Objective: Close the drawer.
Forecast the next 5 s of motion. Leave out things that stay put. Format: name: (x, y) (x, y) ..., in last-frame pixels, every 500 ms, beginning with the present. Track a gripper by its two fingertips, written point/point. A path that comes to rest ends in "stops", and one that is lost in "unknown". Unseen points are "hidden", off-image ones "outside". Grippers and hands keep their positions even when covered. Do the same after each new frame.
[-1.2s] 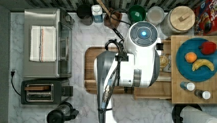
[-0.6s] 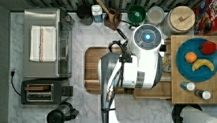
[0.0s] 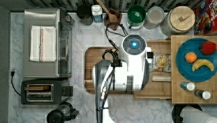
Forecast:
wooden drawer with black handle: (153, 69) (153, 69) (153, 69) (153, 69) (153, 69) (154, 69) (158, 69) (168, 69) (180, 69) (189, 69) (189, 69)
bag of potato chips: (159, 63) (159, 63) (159, 63) (159, 63) (159, 63) (161, 63) (164, 63) (174, 63) (181, 63) hidden hidden
pale rectangular bar: (163, 79) (163, 79) (163, 79) (163, 79) (163, 79) (165, 79) (168, 79) hidden hidden hidden hidden
gripper: (132, 69)/(121, 59) (116, 72)/(109, 67) (104, 63)/(101, 62) (114, 63)/(112, 62) (121, 70)/(118, 70) (123, 71)/(121, 71) (129, 69)/(126, 69) (138, 68)/(136, 69) (153, 69)/(150, 69) (161, 69)/(158, 69) (160, 69)/(158, 69)

